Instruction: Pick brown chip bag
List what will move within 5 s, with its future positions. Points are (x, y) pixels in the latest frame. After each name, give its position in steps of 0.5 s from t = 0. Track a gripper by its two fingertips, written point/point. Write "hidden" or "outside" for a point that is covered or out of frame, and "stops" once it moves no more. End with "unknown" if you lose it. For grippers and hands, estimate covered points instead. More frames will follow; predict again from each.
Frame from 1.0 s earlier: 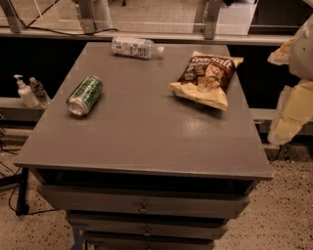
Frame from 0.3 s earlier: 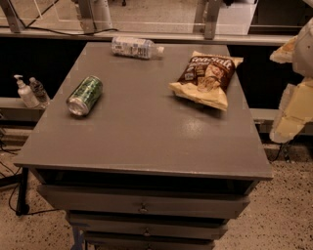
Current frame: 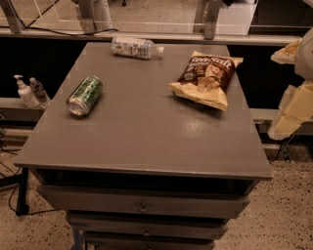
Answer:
robot gripper: (272, 58)/(273, 137) (262, 54)/(261, 126) (247, 47)/(249, 118) (231, 44)/(238, 113) (229, 42)/(241, 113) (213, 39)/(244, 106) (206, 39)/(246, 99) (203, 45)/(247, 98) (203, 52)/(248, 101) (202, 61)/(243, 108) (198, 70)/(240, 111)

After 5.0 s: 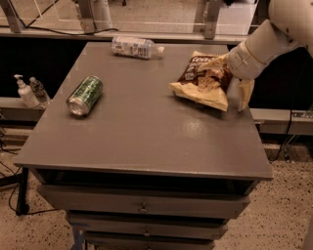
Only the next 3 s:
brown chip bag: (207, 80) (208, 79) (202, 77) (191, 74) (180, 72) (178, 64) (173, 51)
robot gripper: (198, 70)/(240, 111) (202, 78)/(230, 98) (197, 80)/(214, 87) (184, 73)/(197, 80) (174, 64)/(186, 71) (175, 49)/(188, 58) (177, 29)/(190, 41)

